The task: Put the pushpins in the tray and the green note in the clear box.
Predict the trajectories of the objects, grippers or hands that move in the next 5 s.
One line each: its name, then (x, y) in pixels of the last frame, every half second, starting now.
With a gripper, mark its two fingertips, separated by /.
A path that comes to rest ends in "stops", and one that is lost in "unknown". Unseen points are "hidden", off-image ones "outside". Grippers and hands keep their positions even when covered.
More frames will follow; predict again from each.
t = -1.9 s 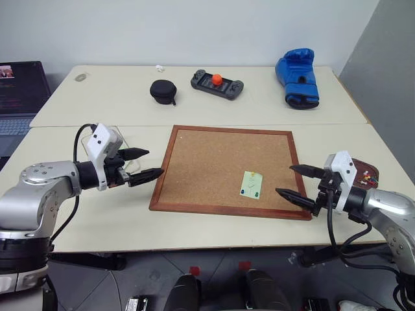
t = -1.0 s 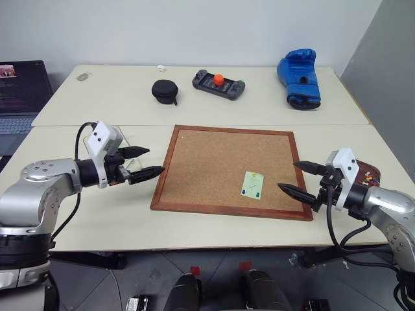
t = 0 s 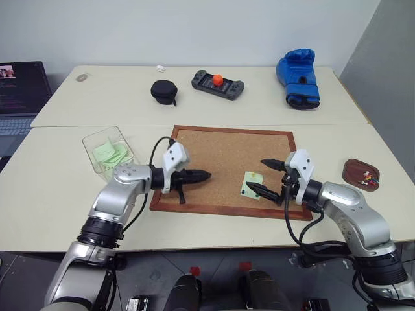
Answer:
left gripper: (211, 175)/(211, 174) (214, 183)/(213, 182) stops
right gripper: (246, 183)/(261, 161) (239, 180)/(253, 162) (243, 177)/(251, 167) (245, 171)/(249, 167) stops

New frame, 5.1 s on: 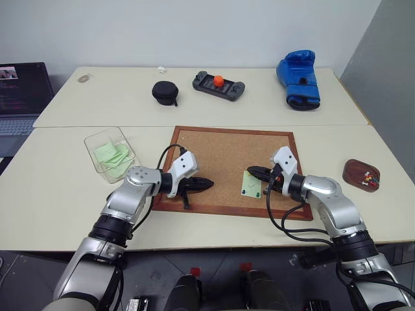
right gripper: (247, 170)/(248, 168) (248, 169)/(249, 165) (242, 178)/(246, 169) (242, 177)/(246, 169) (243, 172)/(245, 170) (242, 173)/(244, 169) (240, 175)/(243, 168) (236, 177)/(239, 169) (238, 179)/(241, 172) (240, 174)/(242, 170) (241, 170)/(243, 168)

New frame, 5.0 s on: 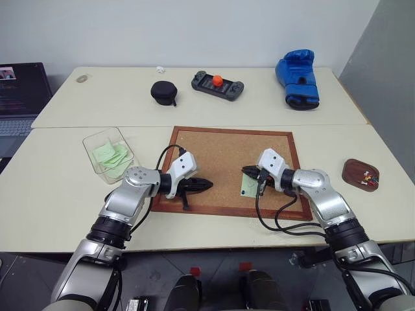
right gripper: (241, 170)/(243, 168) (243, 166)/(244, 164) (247, 164)/(247, 162) (295, 159)/(296, 157) (359, 160)/(361, 159) (355, 168)/(359, 165) (341, 166)/(352, 160) (305, 166)/(316, 158) (248, 201)/(253, 187) (246, 199)/(250, 187) (248, 191)/(251, 183)

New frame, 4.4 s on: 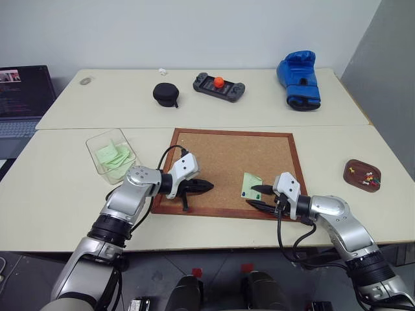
green pushpin: (258, 196) hidden hidden hidden hidden hidden hidden hidden hidden (351, 167) (351, 167)
right gripper: (246, 201)/(250, 188) (248, 192)/(251, 184) (250, 184)/(252, 179) (265, 173)/(266, 171) (308, 170)/(310, 169) (351, 168)/(353, 166) (337, 167)/(345, 162) (319, 165)/(333, 158) (271, 180)/(281, 167) (238, 196)/(245, 181) (235, 194)/(237, 189)

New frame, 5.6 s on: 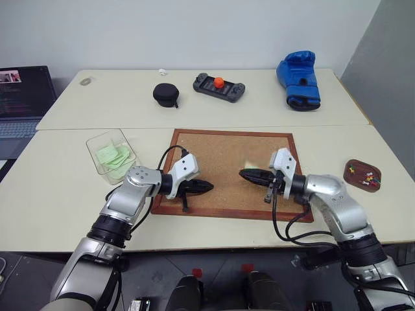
green note: (254, 171) (259, 157) (256, 148) (246, 147) (239, 146) (241, 148) (234, 148) (246, 158) (267, 174) (271, 175) (271, 176)
left gripper: (214, 187)/(213, 186) (218, 172)/(215, 164) (230, 158)/(221, 146) (254, 153)/(238, 139) (253, 151)/(236, 137) (246, 148)/(244, 146) (238, 148)/(236, 147) (249, 158)/(247, 156) (270, 173)/(268, 171) (274, 174)/(272, 172) (275, 175)/(273, 173)
right gripper: (239, 173)/(240, 171) (244, 146)/(245, 144) (244, 130)/(245, 128) (235, 128)/(237, 126) (231, 127)/(232, 125) (231, 127)/(232, 125) (231, 127)/(232, 125) (276, 141)/(277, 139) (350, 164)/(351, 163) (357, 168)/(358, 166) (358, 168)/(360, 167)

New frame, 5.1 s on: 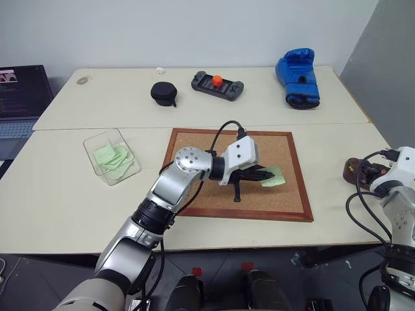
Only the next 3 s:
green note: (271, 176) (272, 176) (272, 176) (245, 141) (187, 135) (148, 145) (117, 154)
left gripper: (275, 176)/(273, 174) (275, 176)/(273, 174) (275, 176)/(273, 174) (248, 140)/(246, 139) (189, 131)/(181, 131) (147, 137)/(132, 138) (115, 139)/(91, 143)
right gripper: (359, 168)/(361, 167) (357, 170)/(364, 162) (357, 168)/(366, 161) (313, 150)/(323, 146) (274, 150)/(283, 142) (253, 148)/(261, 138) (235, 145)/(244, 134)

